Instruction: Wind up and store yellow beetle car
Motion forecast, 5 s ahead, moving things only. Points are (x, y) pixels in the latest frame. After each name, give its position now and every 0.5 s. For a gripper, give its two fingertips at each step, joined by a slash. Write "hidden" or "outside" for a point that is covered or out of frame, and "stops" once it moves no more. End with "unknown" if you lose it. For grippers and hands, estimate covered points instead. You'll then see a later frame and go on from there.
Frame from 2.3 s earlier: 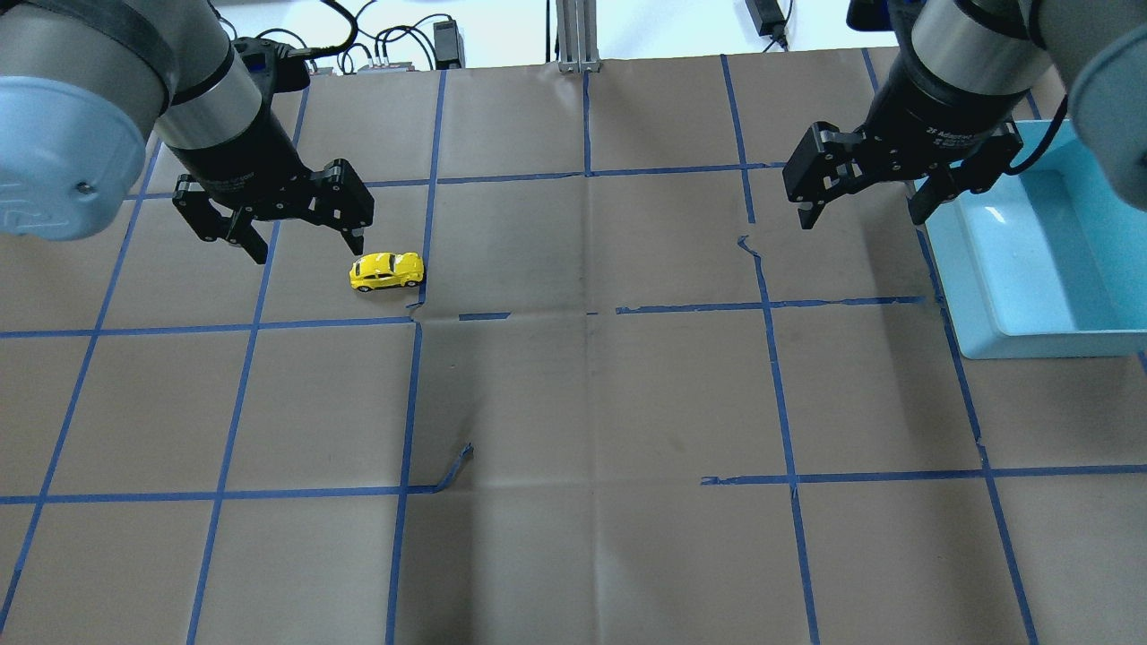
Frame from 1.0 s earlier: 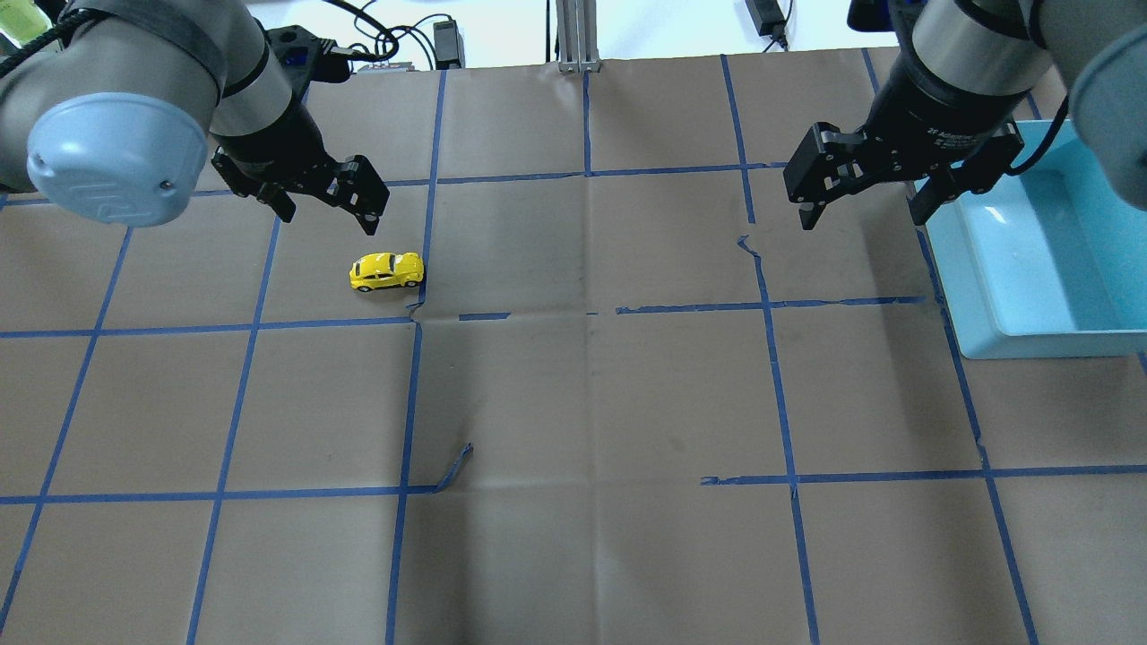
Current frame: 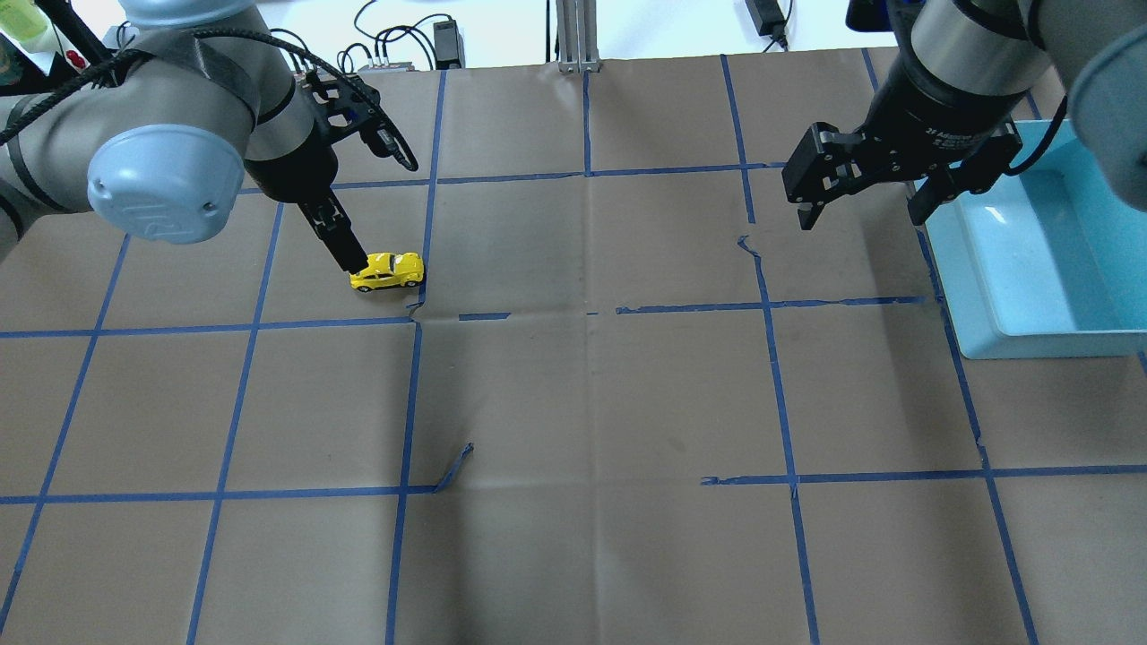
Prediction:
robot's left gripper: (330, 213)/(363, 267) (347, 214)/(369, 270) (359, 219)/(362, 274) (382, 217)/(383, 272) (389, 229)/(390, 282) (392, 244)/(391, 297) (381, 244)/(376, 298) (377, 233)/(372, 287) (383, 242)/(378, 293) (381, 249)/(376, 292) (377, 254)/(373, 277)

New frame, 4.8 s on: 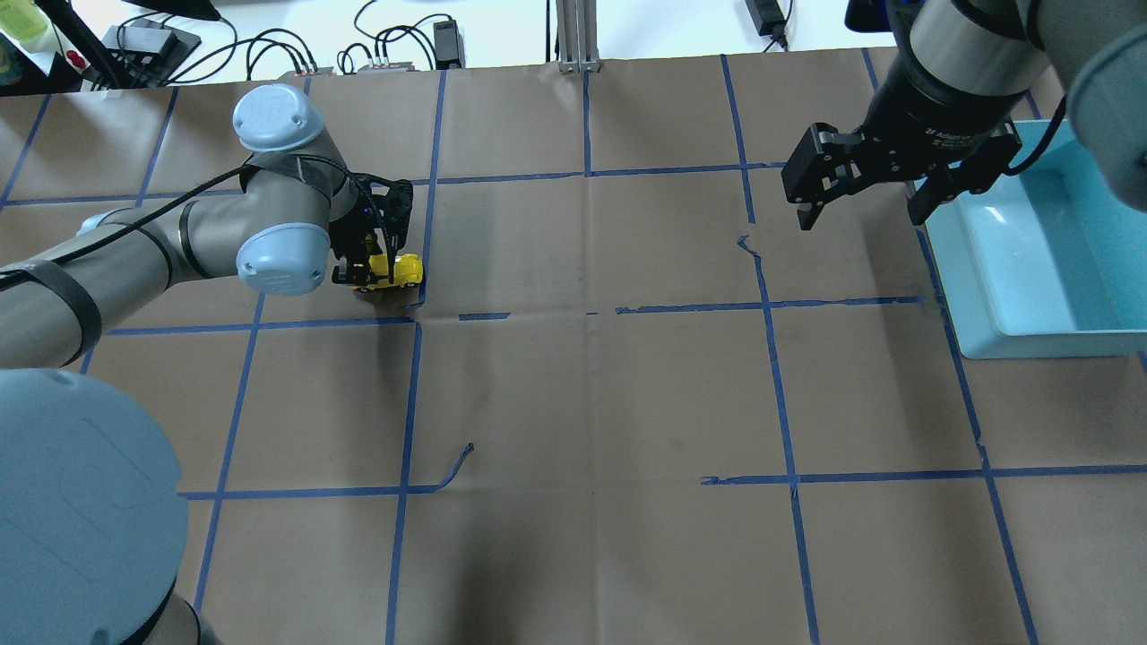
yellow beetle toy car: (387, 271) (385, 267) (387, 268) (390, 271) (380, 275) (362, 276) (343, 276) (325, 278) (308, 280) (331, 280) (449, 270)
robot's left gripper: (378, 253)/(374, 281) (376, 249)/(372, 272) (378, 251)/(374, 273) (381, 254)/(377, 276) (372, 260)/(368, 282) (351, 260)/(346, 281) (334, 260)/(329, 282) (318, 264)/(313, 285) (299, 267)/(294, 288) (291, 257)/(283, 292) (270, 212)/(259, 259)

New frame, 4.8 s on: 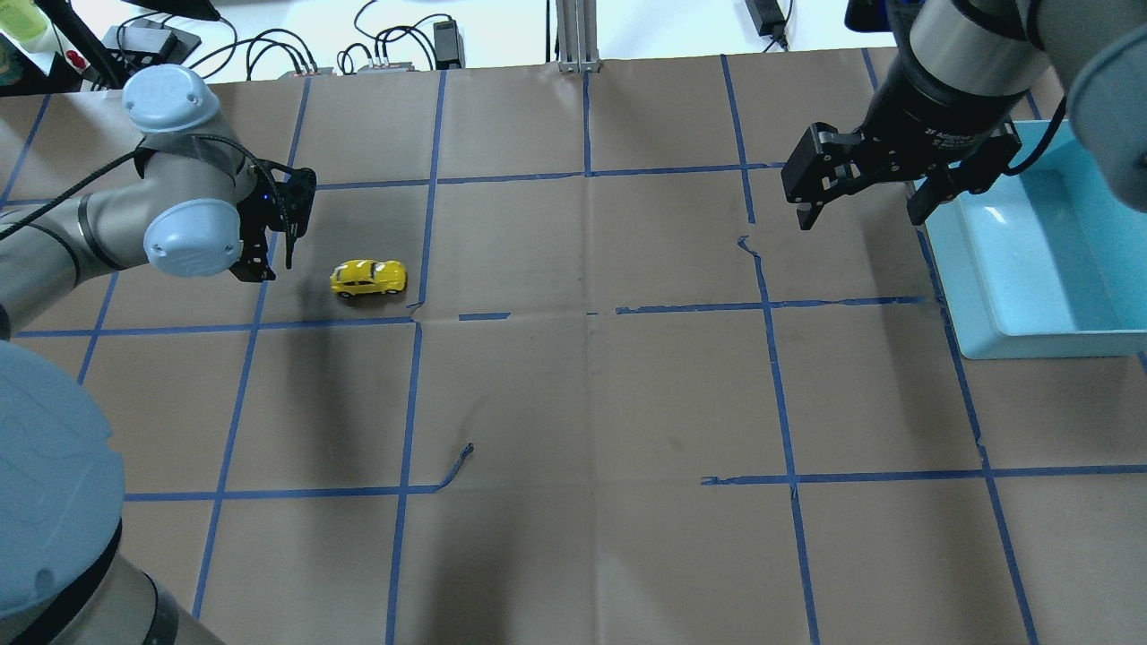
yellow beetle toy car: (367, 278) (569, 258) (771, 238) (880, 228) stops
robot's left gripper: (281, 230)/(271, 275) (266, 199)/(255, 247) (271, 196)/(264, 246) (281, 184)/(296, 234) (290, 180)/(327, 223) (296, 178)/(351, 207) (286, 192)/(358, 202) (290, 207)/(365, 208) (286, 217)/(362, 216) (265, 223)/(342, 221) (253, 226)/(334, 224)
robot's right gripper: (807, 220)/(908, 216) (808, 220)/(909, 216) (809, 218)/(910, 214) (809, 222)/(908, 214) (820, 236)/(895, 200) (847, 233)/(888, 184) (867, 231)/(866, 176) (907, 234)/(887, 182) (905, 243)/(885, 194) (894, 253)/(877, 205) (890, 238)/(881, 214)

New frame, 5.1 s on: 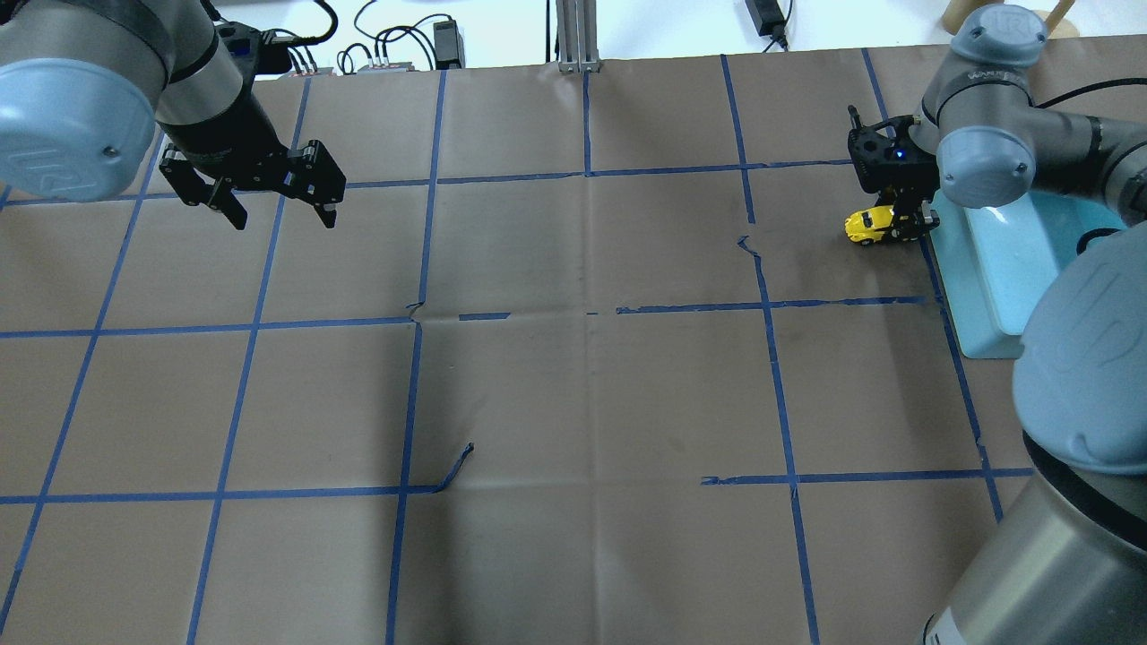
yellow beetle toy car: (884, 224) (901, 186) (968, 177) (1016, 187) (1036, 216) (1056, 246) (1055, 264) stops
robot's left gripper: (253, 225)/(334, 222) (262, 218)/(344, 207) (279, 233)/(365, 220) (267, 252)/(358, 238) (272, 264)/(363, 252) (279, 267)/(369, 255) stops
robot's right gripper: (890, 235)/(882, 211) (904, 200)/(898, 173) (958, 181)/(971, 156) (1031, 191)/(1064, 182) (1066, 228)/(1103, 230) (1051, 244)/(1085, 245) (1039, 255)/(1073, 255) (1032, 246)/(1098, 243) (1076, 208)/outside (1056, 166)/outside (871, 157)/(972, 150)

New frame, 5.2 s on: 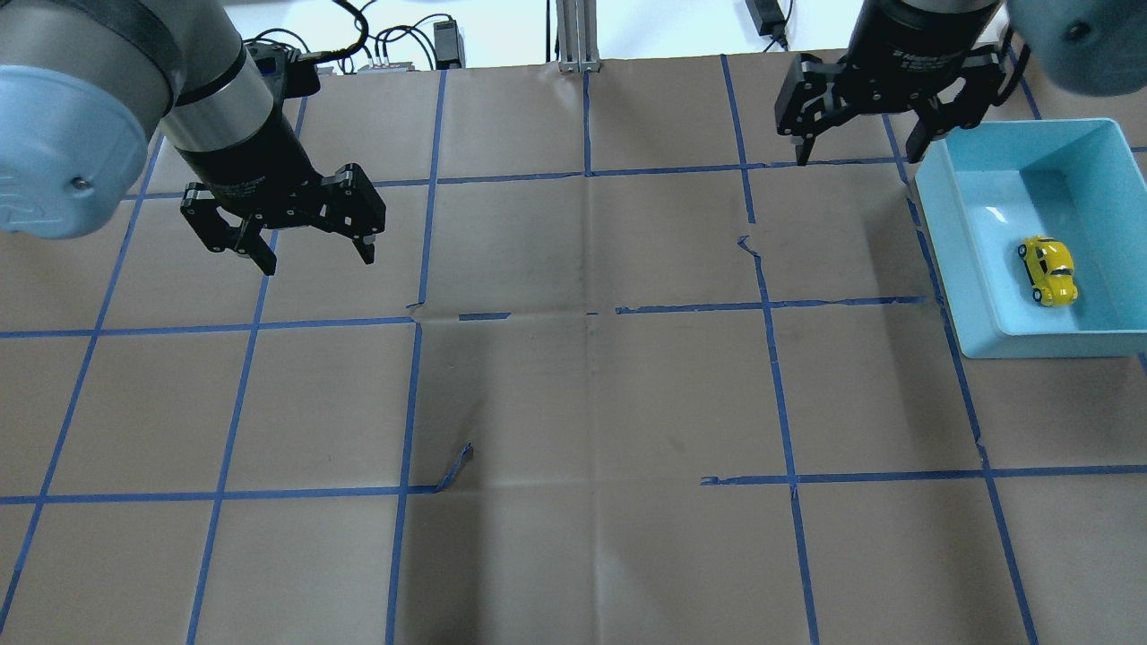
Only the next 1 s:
robot's right gripper: (808, 158)/(909, 156) (756, 174)/(856, 179) (755, 168)/(855, 175)

